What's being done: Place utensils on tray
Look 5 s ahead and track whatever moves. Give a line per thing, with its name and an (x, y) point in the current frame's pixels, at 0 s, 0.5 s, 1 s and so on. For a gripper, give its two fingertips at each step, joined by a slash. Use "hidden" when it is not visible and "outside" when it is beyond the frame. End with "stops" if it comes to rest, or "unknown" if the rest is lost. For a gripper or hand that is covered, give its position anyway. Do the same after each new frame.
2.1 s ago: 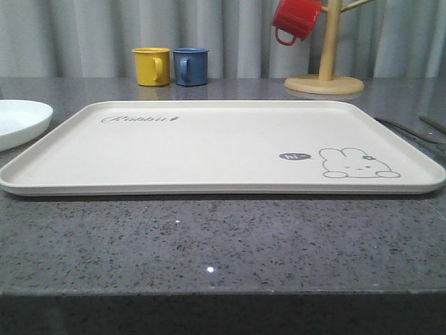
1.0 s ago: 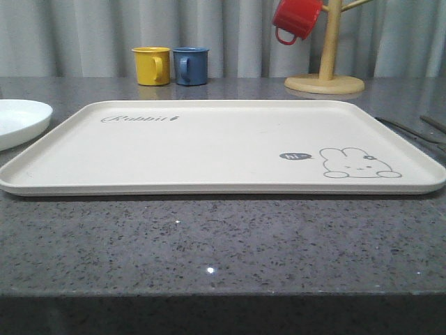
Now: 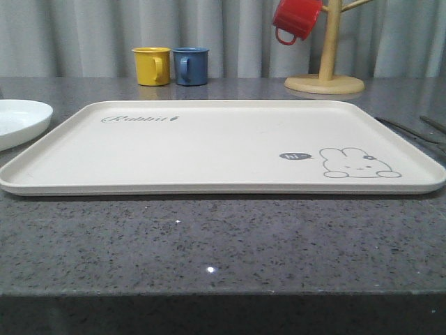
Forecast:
white plate: (18, 124) (18, 124) (18, 124) (18, 124) (18, 124) (36, 89) (57, 58) (123, 109) (130, 128) (135, 144) (135, 144)
left gripper: outside outside outside outside outside outside outside (68, 84)/(54, 92) (77, 72)/(50, 85) (78, 55)/(39, 70) (50, 22)/(6, 33)

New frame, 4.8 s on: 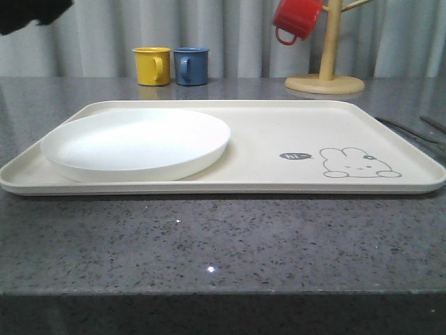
metal fork: (417, 135) (417, 135) (417, 135) (417, 135) (417, 135) (393, 118) (354, 91) (293, 115) (273, 137) (268, 144) (268, 146)
right gripper: outside outside outside (429, 123)/(445, 125) (420, 137)/(436, 139) (386, 127)/(401, 130) (339, 94)/(351, 98) (280, 114)/(291, 116) (272, 120)/(291, 120) (281, 108)/(311, 108) outside

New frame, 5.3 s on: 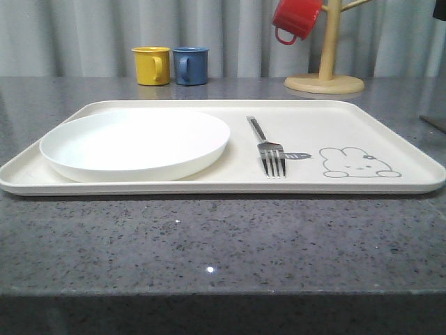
pair of metal chopsticks: (435, 126) (435, 126) (435, 126) (434, 126) (423, 107) (367, 115) (302, 142) stops
right gripper: outside outside outside outside (416, 100)/(430, 103) (366, 117)/(380, 121) (297, 141)/(314, 145) (338, 101)/(362, 104) outside outside outside

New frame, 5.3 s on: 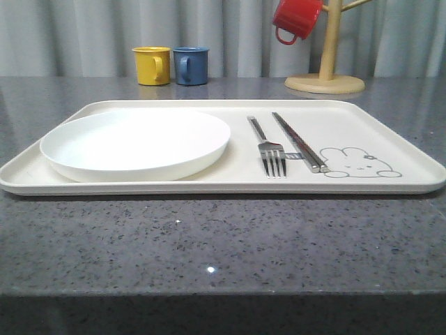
metal spoon: hidden hidden (405, 105) (365, 133) (360, 146) stops
right gripper: outside outside (386, 103)/(398, 107) (345, 119)/(358, 122) (339, 106)/(358, 110) outside outside outside outside outside outside

